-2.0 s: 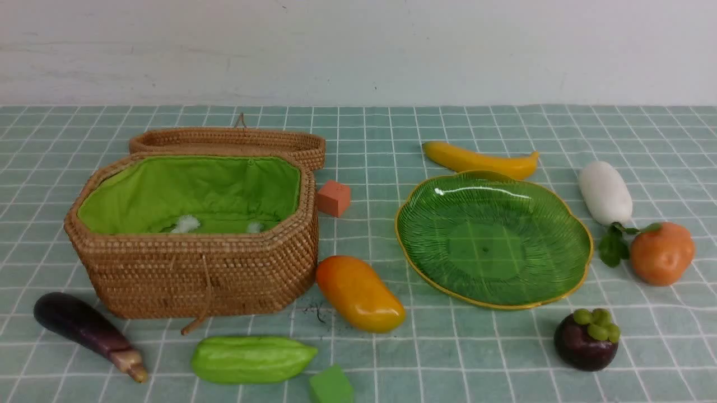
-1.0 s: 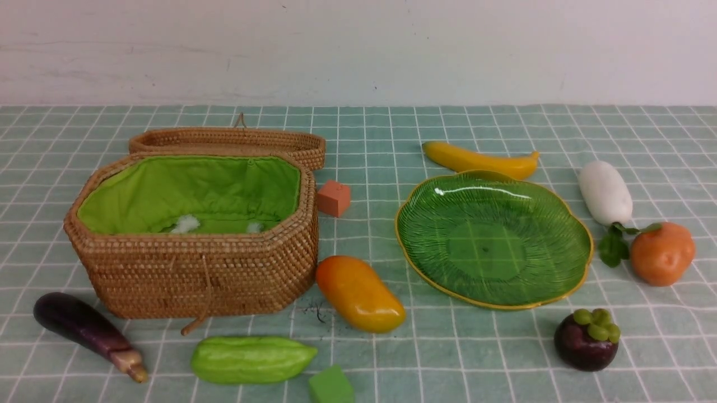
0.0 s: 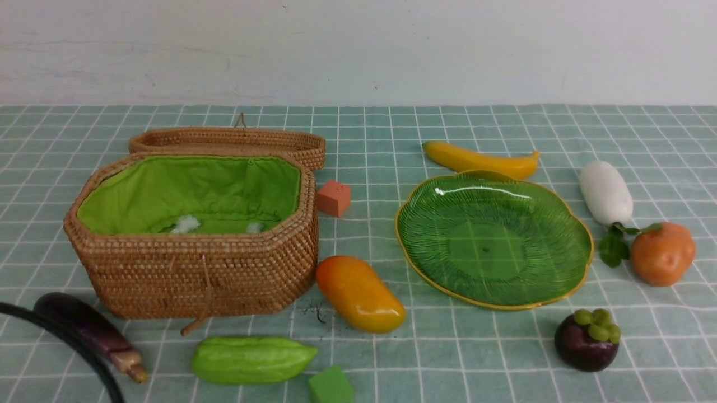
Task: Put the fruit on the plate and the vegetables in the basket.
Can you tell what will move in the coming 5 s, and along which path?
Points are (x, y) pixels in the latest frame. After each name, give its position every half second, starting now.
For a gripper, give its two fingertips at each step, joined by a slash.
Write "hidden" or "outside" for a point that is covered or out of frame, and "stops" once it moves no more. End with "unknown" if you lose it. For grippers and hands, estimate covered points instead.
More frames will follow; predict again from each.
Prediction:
purple eggplant: (87, 331) (87, 331) (87, 331) (87, 331) (87, 331) (83, 327) (67, 313) (48, 219) (70, 144) (147, 173) (208, 196)
robot's left gripper: outside (97, 373)/(97, 373) (55, 363)/(55, 363) (74, 354)/(102, 338) (80, 364)/(126, 336) (90, 366)/(124, 344) (92, 362)/(117, 345) outside/(15, 285) (107, 144)/(120, 172) (164, 178)/(168, 204) (163, 168)/(169, 213)

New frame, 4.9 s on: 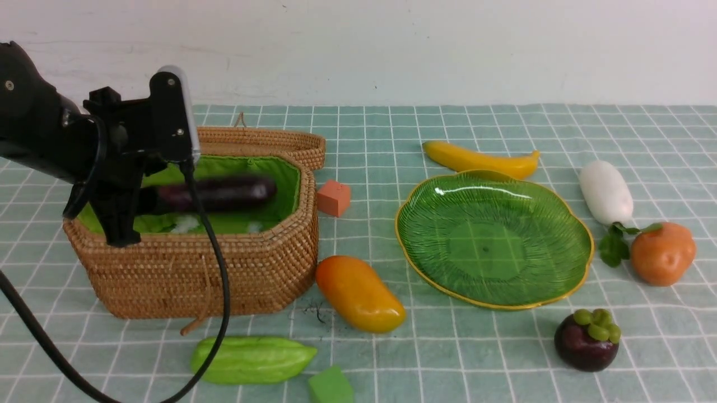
green bitter gourd: (252, 359) (252, 359) (252, 359) (252, 360) (247, 367) (234, 376) (216, 352) (194, 259) (183, 209) (187, 207) hidden
robot's left gripper: (163, 171)/(169, 210) (178, 172)/(190, 191) (232, 376)/(232, 376) (272, 338)/(277, 396) (277, 343)/(280, 399) (268, 357)/(273, 402) (247, 338)/(256, 385) (207, 140)/(224, 192) (187, 166)/(199, 210) (204, 146)/(222, 206) (253, 214)/(262, 222)

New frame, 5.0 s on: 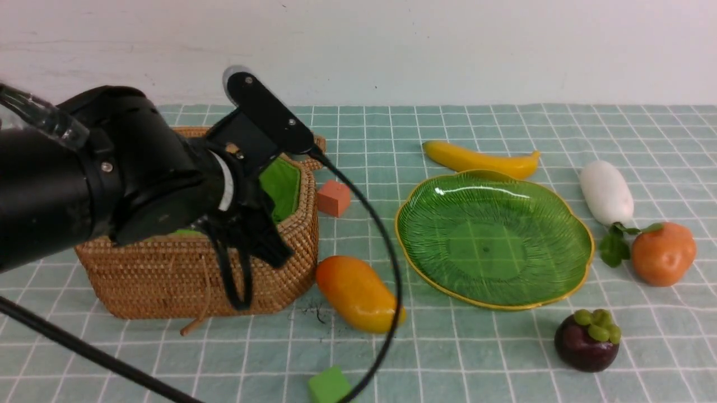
orange mango: (360, 293) (360, 293) (360, 293) (362, 294) (362, 300) (389, 276) (434, 233) (475, 221) (483, 229) (487, 223) (498, 225)
robot's left gripper: (253, 214)/(262, 222) (369, 302)/(393, 309) (345, 286)/(404, 283) (341, 290)/(395, 282) (337, 302)/(389, 295) (332, 304)/(381, 300) (355, 245)/(408, 245) (462, 199)/(508, 225) (464, 215)/(510, 250) (465, 174)/(497, 191) (333, 83)/(333, 83)

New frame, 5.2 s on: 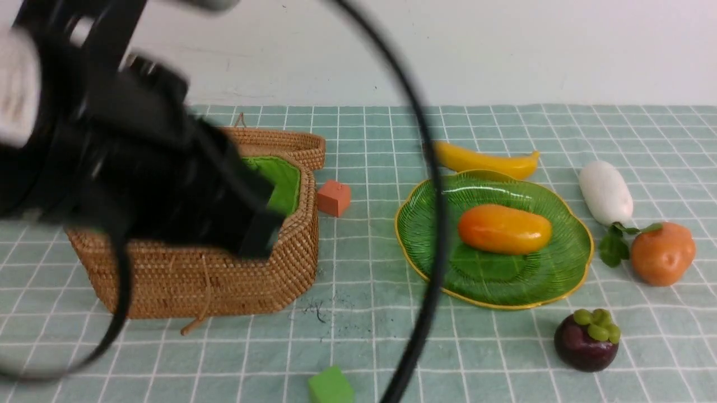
orange mango: (504, 229) (509, 242) (496, 245) (490, 251) (485, 244) (486, 245) (488, 248) (474, 236) (449, 216) (436, 208) (436, 208)
dark purple mangosteen: (587, 340) (587, 340) (587, 340) (589, 341) (589, 344) (610, 324) (575, 248) (541, 221) (535, 236) (504, 253) (503, 253)
orange-brown potato: (662, 253) (662, 253) (662, 253) hidden hidden hidden (662, 253) (662, 253) (662, 253) (662, 253) (649, 243)
robot's left gripper: (256, 199)/(256, 199) (129, 369)/(129, 369) (105, 324)/(105, 324) (105, 323)/(106, 323) (108, 339)/(108, 339) (109, 344)/(109, 344) (109, 341)/(109, 341) (109, 338)/(109, 338) (108, 338)/(109, 338) (107, 336)/(108, 337) (104, 332)/(105, 333)
robot's right gripper: outside (650, 307)/(666, 303) (602, 331)/(652, 331) (556, 336)/(611, 335) (556, 343)/(605, 340) (576, 329)/(628, 324) (537, 206)/(586, 208) (503, 213)/(550, 215) (569, 197)/(624, 200) (670, 221)/outside (637, 222)/(684, 245)

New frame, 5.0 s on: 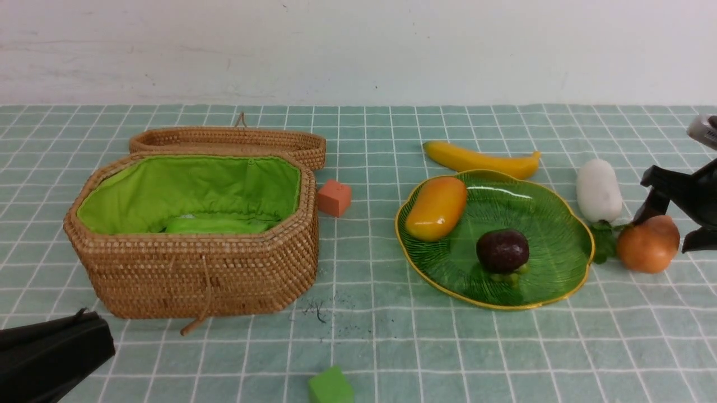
orange-brown potato: (649, 243) (646, 238) (668, 251) (614, 182) (245, 116) (203, 206) (238, 206) (268, 210) stops
robot's left gripper: (104, 332)/(105, 333) (103, 330)/(105, 332) (101, 328)/(104, 331) (100, 366)/(103, 370) (26, 312)/(30, 314) (9, 293)/(13, 294) (84, 346)/(84, 346) (105, 368)/(105, 368) (106, 353)/(106, 353) stops
robot's right gripper: (637, 222)/(684, 245) (622, 229)/(667, 252) (634, 243)/(681, 259) (550, 170)/(597, 178) (201, 131)/(249, 117) (186, 174)/(235, 146) (480, 52)/(490, 47) (639, 156)/(674, 161) (588, 197)/(631, 210) (568, 200)/(604, 208) (569, 204)/(607, 212)

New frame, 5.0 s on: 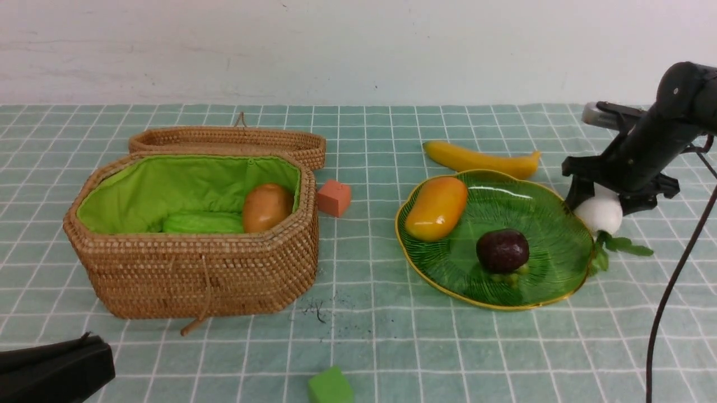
white radish with green leaves: (599, 209) (524, 90) (250, 84) (155, 118) (158, 134) (177, 179) (169, 215) (157, 222) stops
robot's left gripper: (105, 356)/(106, 356) (21, 308)/(21, 308) outside outside outside outside outside (31, 291)/(33, 291) (68, 299)/(70, 300) (71, 303)/(72, 304) (69, 312)/(70, 313)
robot's right gripper: (569, 204)/(607, 212) (475, 85)/(511, 86) (177, 90)/(222, 70) (125, 143)/(166, 118) (131, 155)/(170, 129) (149, 152)/(188, 125) (148, 161)/(186, 130) (378, 106)/(382, 103) (525, 131)/(539, 124) (469, 153)/(493, 135) (464, 156)/(488, 139)

